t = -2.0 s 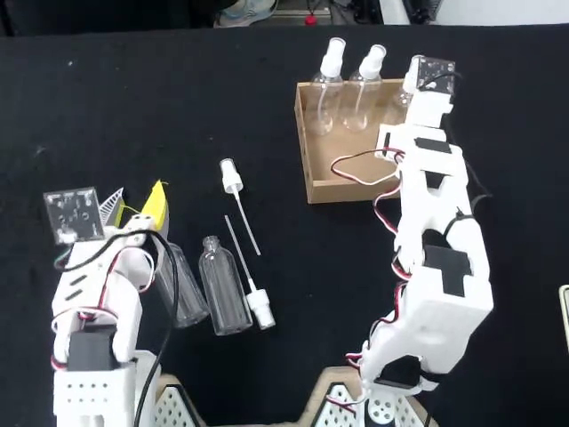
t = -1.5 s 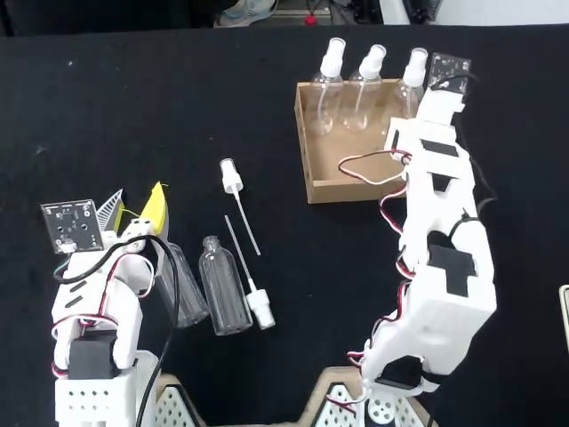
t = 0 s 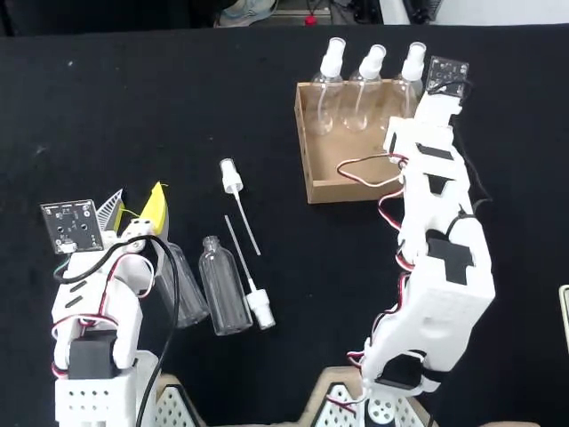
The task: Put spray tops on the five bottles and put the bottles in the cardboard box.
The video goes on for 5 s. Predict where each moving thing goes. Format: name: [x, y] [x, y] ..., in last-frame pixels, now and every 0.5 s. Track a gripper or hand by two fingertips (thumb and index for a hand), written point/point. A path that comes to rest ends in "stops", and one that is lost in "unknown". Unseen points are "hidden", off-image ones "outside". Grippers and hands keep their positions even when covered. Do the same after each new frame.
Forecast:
left gripper: [123, 189]/[159, 181] [123, 189]/[159, 181] [123, 189]/[159, 181] [123, 189]/[159, 181] [123, 189]/[159, 181] [123, 189]/[159, 181] [123, 189]/[159, 181] [108, 198]/[143, 189] [94, 208]/[127, 197] [59, 218]/[89, 206] [37, 215]/[65, 202]
right gripper: [416, 118]/[430, 121] [416, 118]/[430, 121] [413, 122]/[428, 124] [411, 123]/[425, 126] [408, 120]/[422, 123] [408, 120]/[422, 123] [406, 121]/[421, 124] [347, 149]/[367, 145] [287, 177]/[313, 167] [228, 218]/[261, 201] [206, 253]/[242, 235]
human hand: outside [455, 425]/[464, 425] [448, 425]/[456, 421] [429, 419]/[446, 414] [434, 408]/[444, 407] [441, 403]/[445, 400] [434, 423]/[451, 416] outside outside outside outside

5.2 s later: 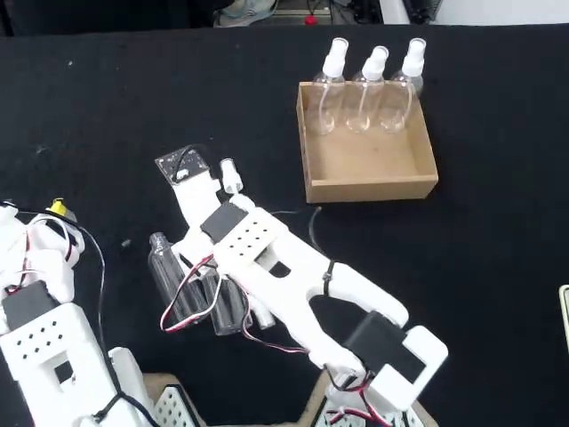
clear plastic bottle: [224, 287] [225, 288] [233, 292] [241, 278] [371, 241] [495, 236] [532, 238] [540, 228] [542, 219] [543, 210] [539, 202]
white spray top with tube: [252, 282] [252, 282] [260, 280] stops
right gripper: [201, 265]/[238, 246] [203, 274]/[240, 258] [210, 278]/[244, 263] [217, 261]/[250, 245] [355, 211]/[389, 208] [491, 201]/[524, 215] [531, 203]/[560, 222] [539, 193]/[567, 212] [540, 184]/[567, 204] [542, 176]/[567, 195] [538, 168]/[567, 187]

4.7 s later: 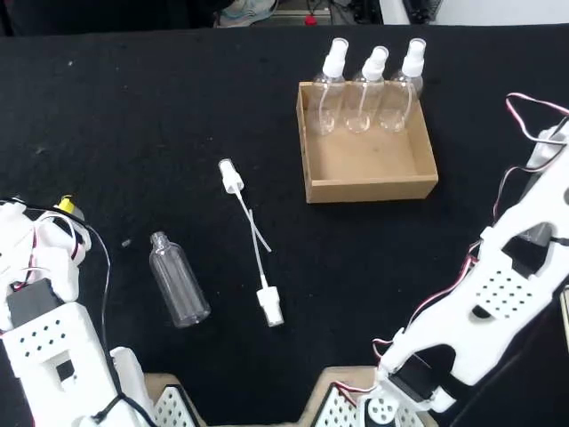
clear plastic bottle: [544, 206] [535, 199] hidden hidden hidden hidden hidden [507, 226] [500, 230] [497, 229] [493, 225]
right gripper: [542, 173]/[567, 192] [536, 165]/[566, 183] [514, 172]/[553, 190] [501, 177]/[544, 199] [494, 185]/[538, 207] [490, 192]/[538, 215] [491, 194]/[544, 220] [493, 197]/[549, 226] [486, 200]/[548, 229] [484, 202]/[543, 228] [479, 200]/[533, 222]

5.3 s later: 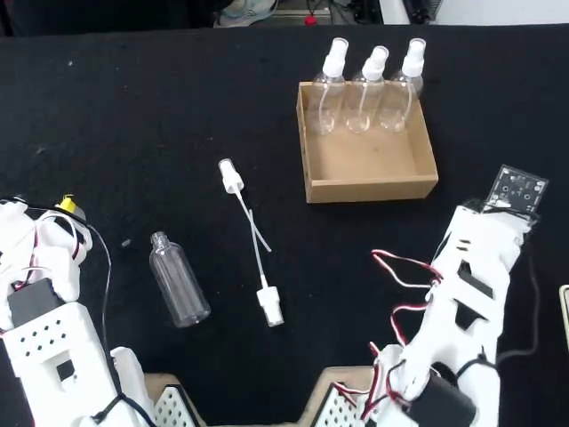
clear plastic bottle: [490, 223] [484, 209] [467, 225] [475, 234] [476, 236] [478, 239] [478, 239] hidden hidden hidden hidden
white spray top with tube: [264, 278] [264, 278] [264, 278] [264, 278] [261, 279] [252, 279] [229, 293] [229, 293] [229, 293] [228, 292] [231, 285]
left gripper: [41, 208]/[69, 196] [87, 197]/[118, 189] [209, 238]/[222, 252] [267, 298]/[260, 330] [271, 293]/[269, 325] [284, 264]/[283, 292] [226, 232]/[242, 249] [242, 310]/[236, 340] [252, 310]/[252, 341] [246, 309]/[243, 329] [250, 297]/[247, 313]
right gripper: [477, 199]/[526, 219] [468, 187]/[516, 199] [445, 211]/[492, 217] [451, 222]/[499, 230] [453, 226]/[500, 234] [456, 233]/[502, 240] [456, 233]/[502, 240] [464, 244]/[509, 254] stops

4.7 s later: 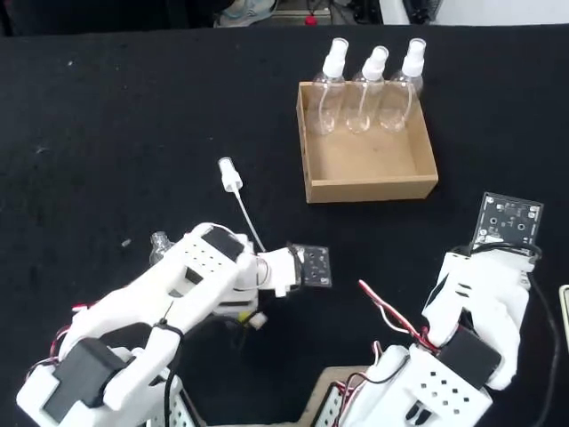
clear plastic bottle: hidden hidden hidden hidden hidden hidden [461, 248] [368, 230] [275, 229] [240, 233] [240, 235]
clear plastic bottle: [178, 281] [178, 281] [178, 281] [178, 281] [178, 281] [170, 286] [163, 292] stops
white spray top with tube: [228, 292] [233, 280] [239, 265] hidden hidden hidden [238, 191] [143, 152] [88, 141] [132, 141] [161, 146]
left gripper: [246, 306]/[244, 321] [252, 291]/[250, 307] [258, 275]/[258, 293] [260, 276]/[260, 298] [262, 275]/[261, 300] [264, 276]/[263, 295] [232, 193]/[240, 211] [123, 127]/[155, 131] [59, 123]/[97, 113] [98, 124]/[143, 114] [128, 127]/[179, 121]
right gripper: [463, 246]/[509, 255] [463, 246]/[509, 255] [463, 246]/[509, 255] [463, 246]/[509, 255] [462, 248]/[507, 257] [461, 249]/[506, 258] [442, 244]/[489, 249] [338, 228]/[380, 210] [243, 232]/[279, 199] [209, 238]/[242, 202] [210, 240]/[242, 205]

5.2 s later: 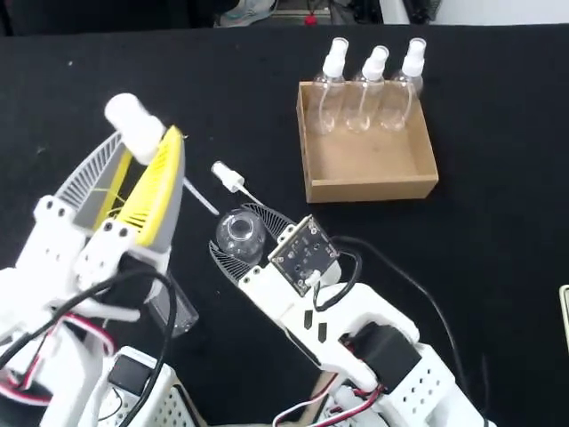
white spray top with tube: [155, 148] [177, 154] [199, 160] [217, 165] [224, 165] [220, 166] [216, 166] [219, 169] [223, 172] [236, 184] [236, 201]
left gripper: [123, 130]/[174, 125] [147, 133]/[197, 134] [172, 136]/[221, 143] [194, 139]/[240, 151] [204, 140]/[247, 152] [198, 141]/[244, 153] [193, 141]/[240, 153] [198, 142]/[241, 153] [203, 143]/[242, 154] [220, 159]/[259, 171] [221, 179]/[257, 191]

